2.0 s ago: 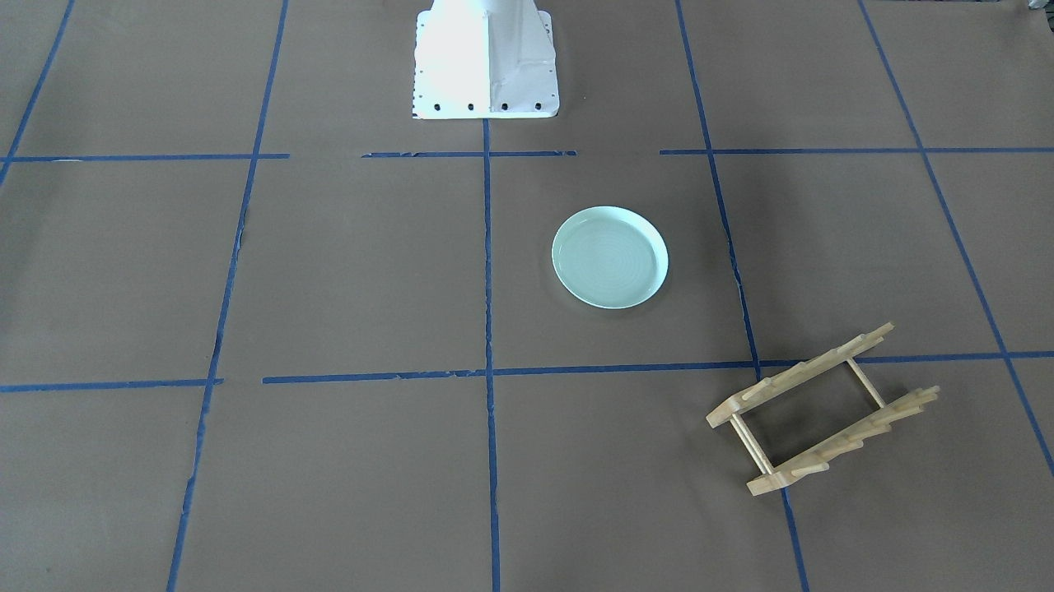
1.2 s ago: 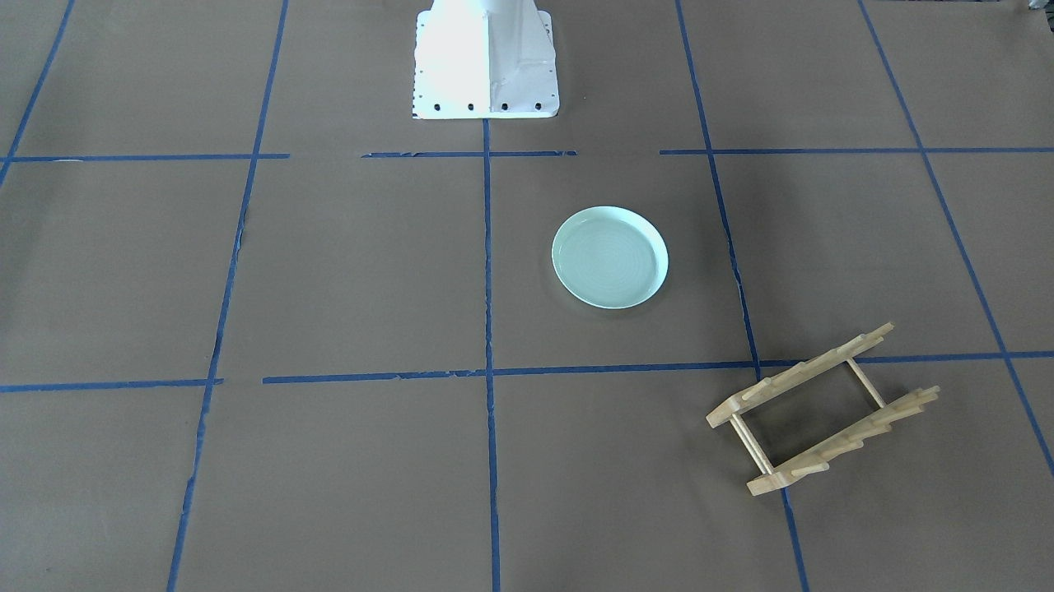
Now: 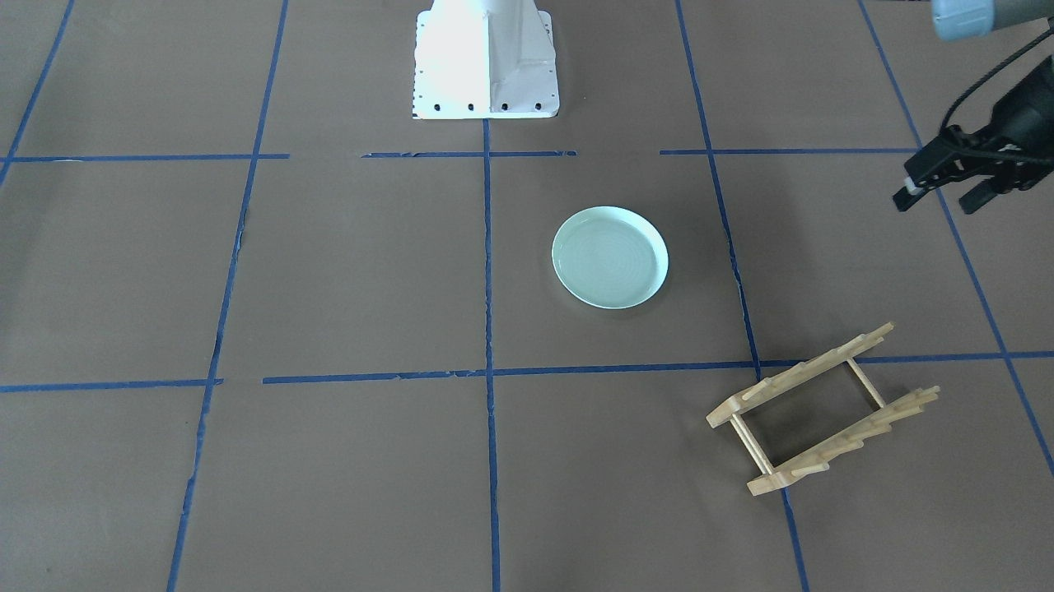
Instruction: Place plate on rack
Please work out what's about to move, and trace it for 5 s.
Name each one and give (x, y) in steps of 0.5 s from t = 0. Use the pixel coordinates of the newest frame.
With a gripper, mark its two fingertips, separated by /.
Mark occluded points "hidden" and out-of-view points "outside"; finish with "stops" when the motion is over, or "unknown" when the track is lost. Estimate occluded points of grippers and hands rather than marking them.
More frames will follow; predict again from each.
pale green plate: (609, 258) (609, 258) (609, 258) (609, 258) (609, 258) (610, 260) (624, 266) (673, 284) (729, 309) (795, 344) (860, 380)
robot's left gripper: (961, 210)/(899, 206) (768, 225)/(710, 238) (653, 253)/(601, 275) (600, 276)/(550, 296) (589, 276)/(546, 293) (576, 281)/(559, 288) (563, 283)/(560, 285) (575, 277)/(572, 278) (737, 286)/(735, 285) (841, 315)/(840, 314) (887, 330)/(887, 328)

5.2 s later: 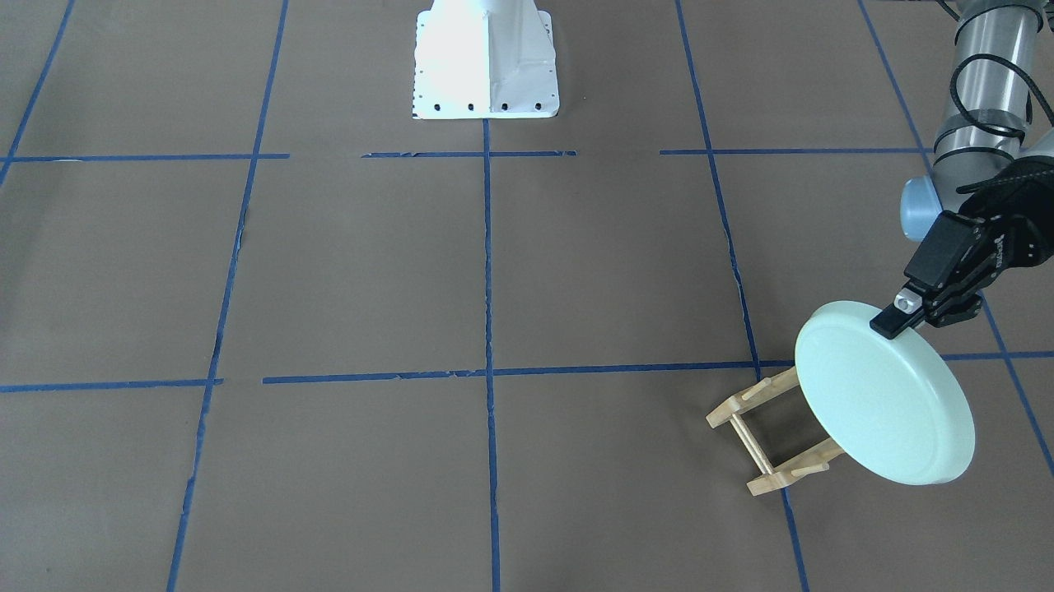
pale green plate: (884, 393) (866, 390) (847, 387) (837, 392) (830, 399) (830, 405) (827, 410) (817, 414) stops
robot's left gripper: (877, 336)/(876, 335) (862, 344)/(861, 343) (836, 343)/(836, 341) (825, 345)/(824, 344) (820, 361)/(819, 360) (819, 368)/(818, 367) (818, 374)/(817, 373) (828, 386)/(810, 359) (867, 372)/(844, 339) (1017, 335)/(985, 305) outside

